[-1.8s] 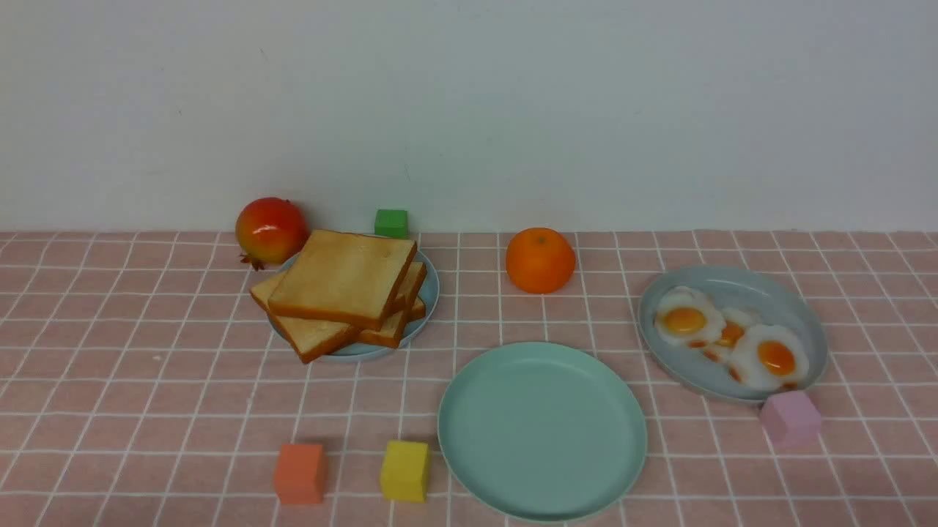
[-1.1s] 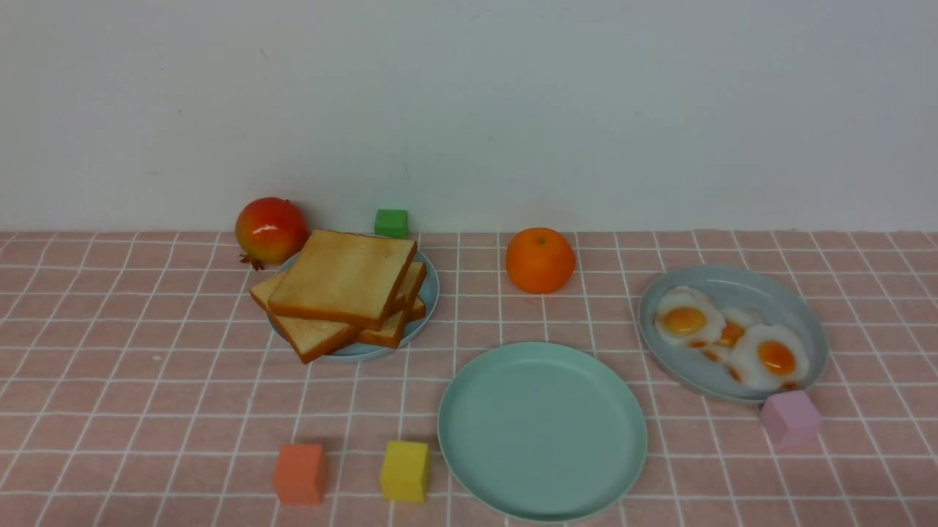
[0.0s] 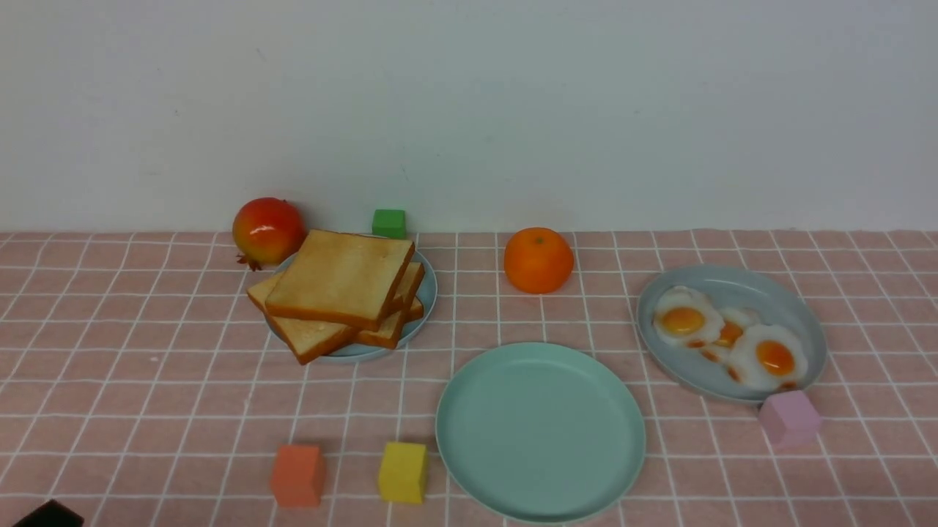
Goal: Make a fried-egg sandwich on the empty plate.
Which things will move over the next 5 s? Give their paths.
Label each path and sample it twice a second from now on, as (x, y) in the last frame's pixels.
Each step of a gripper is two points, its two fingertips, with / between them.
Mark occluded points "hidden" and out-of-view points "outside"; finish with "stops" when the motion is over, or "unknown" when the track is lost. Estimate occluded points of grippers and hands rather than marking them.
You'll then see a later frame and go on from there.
toast slice: (343, 277) (343, 277) (343, 277) (343, 277) (343, 277) (342, 277) (340, 277) (341, 267) (412, 324) hidden hidden
robot's left gripper: outside/(59, 518) (143, 443)/(145, 442) (336, 380)/(337, 381) (351, 303)/(380, 323) (351, 291)/(388, 321) (354, 292)/(390, 322) (353, 294)/(387, 324) (356, 296)/(374, 311) (360, 254)/(381, 265) (525, 431)/(538, 453) (543, 439)/(554, 460)

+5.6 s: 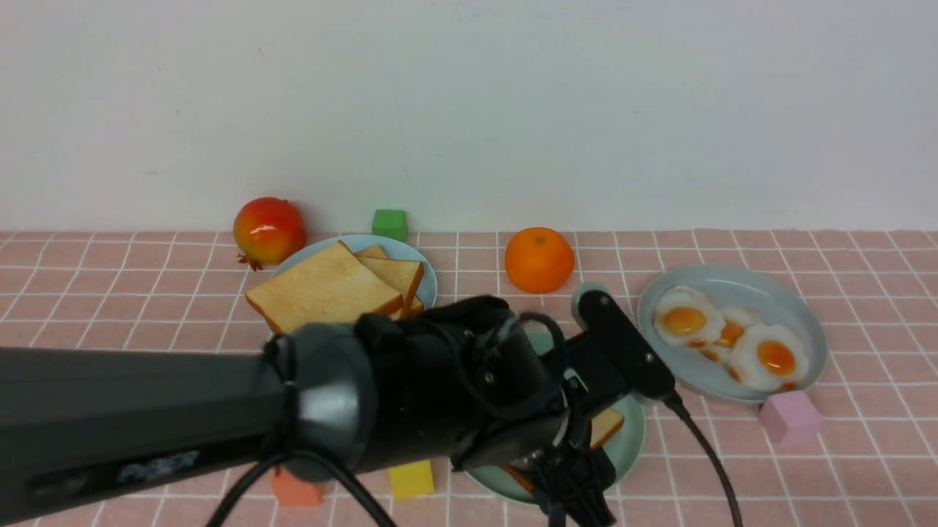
fried egg: (769, 357) (769, 357) (769, 357) (769, 357) (769, 357) (769, 357) (769, 357) (769, 357) (770, 354) (774, 336) (778, 319)
robot's left gripper: (542, 421)/(581, 480) (610, 353)/(617, 358) (415, 438)/(417, 440) (264, 485)/(265, 487) (265, 495)/(266, 497) stops
robot's right gripper: outside outside outside outside outside (828, 318)/(842, 317) (753, 319)/(793, 316) (753, 340)/(794, 325) (750, 347)/(786, 332) (769, 329)/(779, 324) (766, 303)/(773, 300)

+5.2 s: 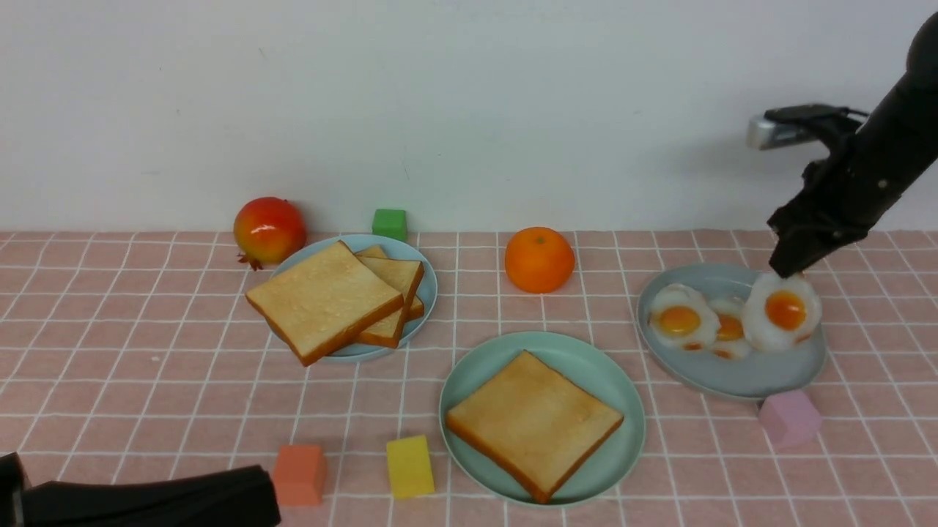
fried egg: (780, 312) (799, 307) (697, 342) (563, 386) (513, 405) (517, 405) (523, 407) (531, 410) (533, 417) (536, 425) (536, 426)
robot's left gripper: (264, 494)/(266, 498) (264, 493)/(267, 498) (263, 515)/(267, 521) outside outside outside outside outside outside (265, 504)/(273, 514) (299, 308)/(300, 309)
robot's right gripper: (777, 271)/(783, 269) (803, 244)/(811, 243) (666, 243)/(673, 243) (529, 352)/(537, 352) (530, 355)/(537, 357) (531, 355)/(538, 357) (536, 357)/(542, 359) (545, 364)/(552, 366) (555, 367)/(585, 369) (696, 326)/(700, 325) (856, 433)/(857, 432)

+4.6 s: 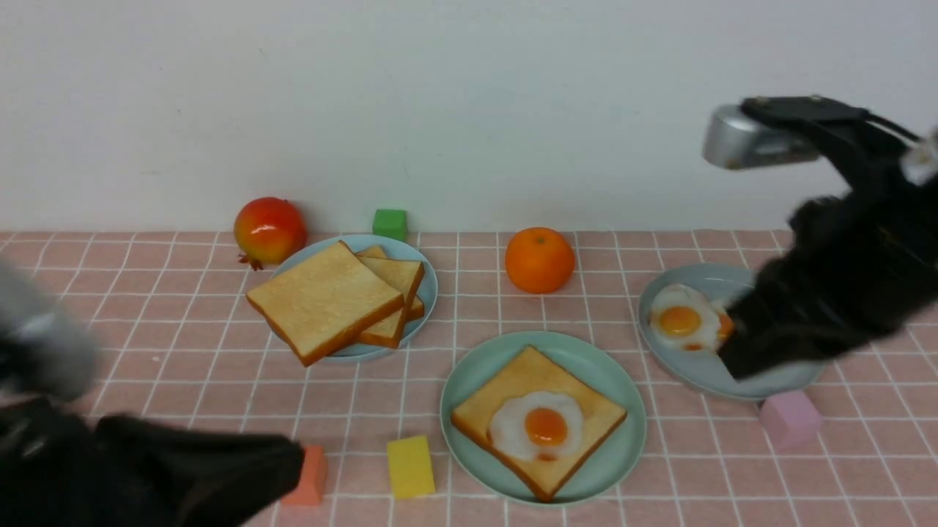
toast slice: (325, 302) (325, 302) (325, 302) (325, 302) (325, 302) (325, 300) (321, 293) (316, 279) (311, 265) (378, 288) (480, 334)
robot's left gripper: (276, 463)/(286, 472) (281, 290)/(283, 291) (312, 326)/(336, 347) (321, 305)/(357, 339) (321, 312)/(355, 347) (321, 306)/(353, 341) (324, 302)/(352, 330) (327, 310)/(335, 318) (321, 271)/(330, 278) (422, 311)/(433, 321) (532, 421)/(539, 434)
robot's right gripper: (726, 353)/(726, 353) (898, 456)/(900, 454) (912, 518)/(913, 516) outside/(901, 526) outside outside outside outside outside outside outside

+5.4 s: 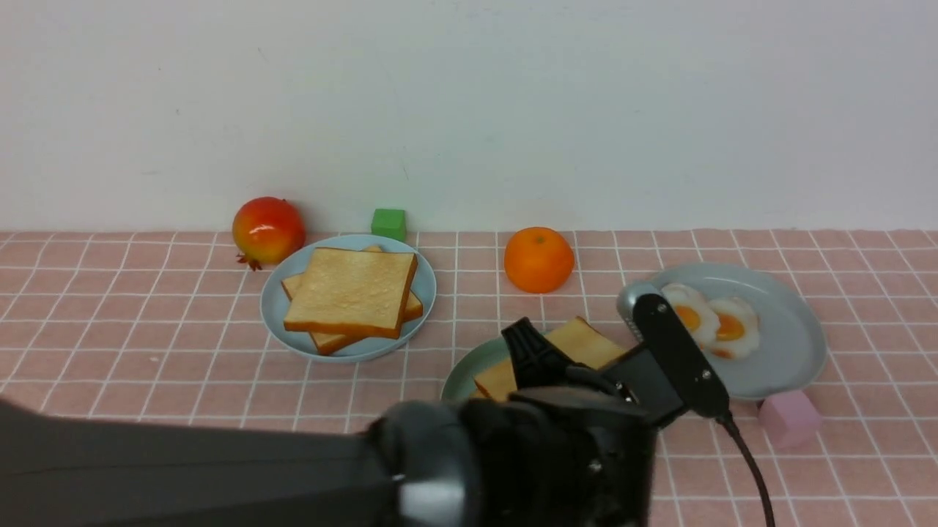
toast slice: (561, 372) (551, 391) (540, 388) (528, 365) (538, 370) (538, 391) (538, 405) (539, 407) (542, 407) hidden hidden
robot's left gripper: (568, 398)/(576, 410) (563, 419)/(571, 432) (557, 437)/(564, 449) (540, 390)/(547, 401) (556, 394)/(565, 405) (558, 423)/(566, 434) (564, 441)/(573, 454) (558, 428)/(583, 466) (549, 426)/(577, 463) (555, 404)/(590, 445) (480, 279)/(483, 280)

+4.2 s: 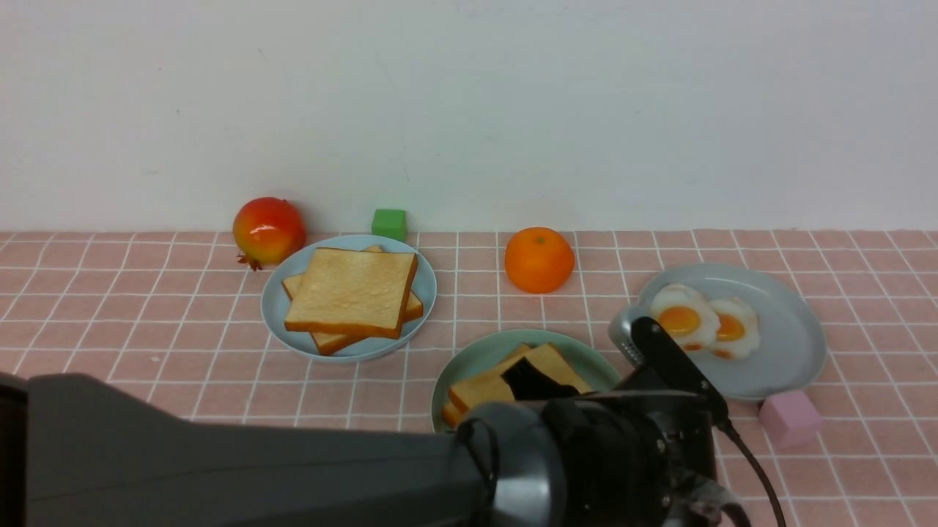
robot's left gripper: (548, 434)/(578, 471) (586, 352)/(607, 369) (335, 363)/(337, 365) (44, 445)/(44, 446) (68, 459)/(69, 461) (69, 461)/(70, 462) (70, 462)/(71, 464) (71, 464)/(71, 465) (71, 464)/(71, 465) (88, 485)/(89, 487) (52, 481)/(53, 483)

